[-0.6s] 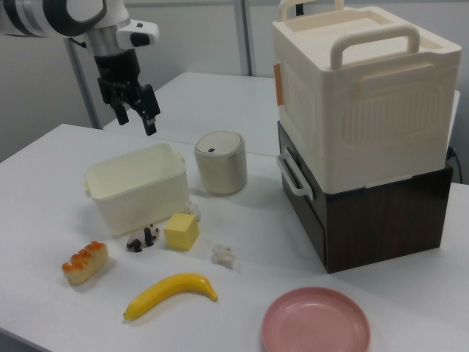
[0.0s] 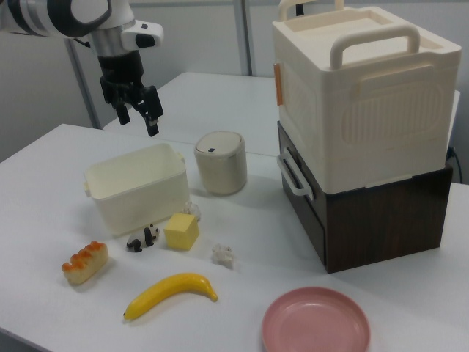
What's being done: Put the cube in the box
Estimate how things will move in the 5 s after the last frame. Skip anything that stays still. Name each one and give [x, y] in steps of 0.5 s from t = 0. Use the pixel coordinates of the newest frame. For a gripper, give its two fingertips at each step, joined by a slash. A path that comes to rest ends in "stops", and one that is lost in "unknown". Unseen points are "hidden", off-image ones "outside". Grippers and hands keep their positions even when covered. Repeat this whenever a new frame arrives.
yellow cube: [181, 232] [181, 232] [181, 232] [181, 232] [181, 232] [181, 232] [181, 232] [181, 232] [183, 231] [186, 220] [189, 184]
gripper: [154, 134]/[127, 124] [155, 135]/[128, 125] [160, 140]/[129, 133] [171, 155]/[135, 152] [181, 179]/[147, 175] [191, 198]/[158, 192] [196, 211]/[163, 206] [199, 224]/[166, 220] [199, 230]/[170, 227] [196, 228]/[177, 226] [201, 179]/[184, 176]

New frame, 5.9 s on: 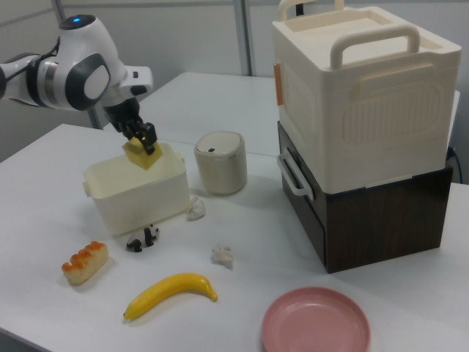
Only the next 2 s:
yellow cube: [142, 152] [126, 169] hidden hidden hidden
gripper: [152, 152]/[138, 146] [133, 170]/[119, 163] [136, 172]/[113, 160] [129, 156]/[107, 147] [143, 132]/[120, 121]

